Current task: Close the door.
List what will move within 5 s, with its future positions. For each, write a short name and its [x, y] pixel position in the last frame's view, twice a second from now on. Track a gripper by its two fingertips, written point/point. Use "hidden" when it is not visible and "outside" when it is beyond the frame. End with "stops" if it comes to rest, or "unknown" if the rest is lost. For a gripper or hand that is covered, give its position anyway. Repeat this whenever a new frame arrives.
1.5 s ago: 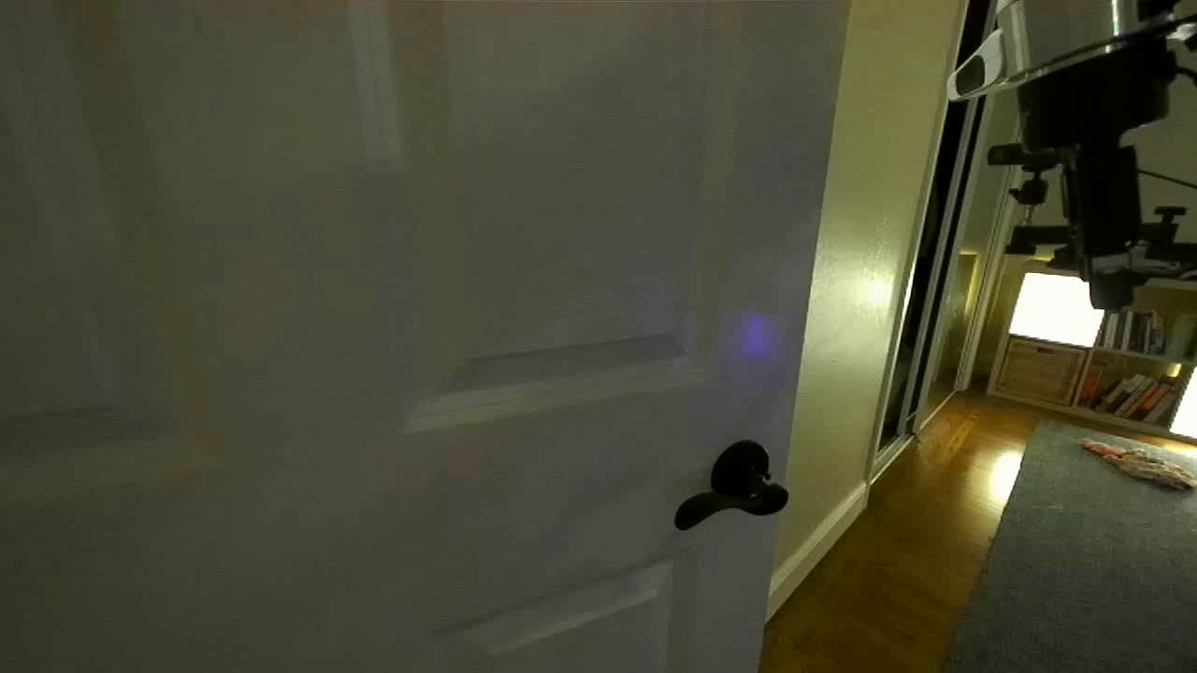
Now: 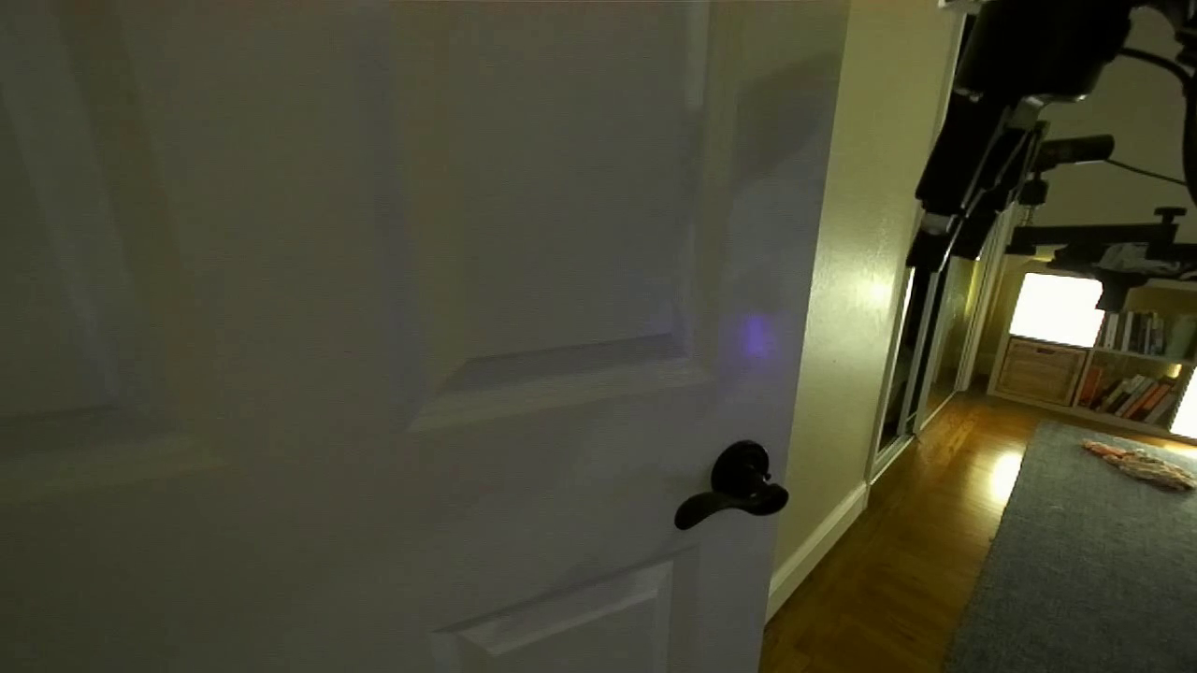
white panelled door with black lever handle: [402, 331] [401, 331] [401, 331] [393, 331] [367, 331] [343, 332] [324, 334] [311, 335] stops
black two-finger robot gripper: [922, 267]/[965, 256] [875, 233]/[908, 228] [828, 199]/[850, 200] [782, 179]/[796, 184] [728, 189]/[741, 194] [676, 196]/[687, 200] [633, 198]/[643, 202] [604, 200]/[613, 205] [606, 208]/[618, 211] [670, 255]/[693, 252] [759, 260]/[795, 252]

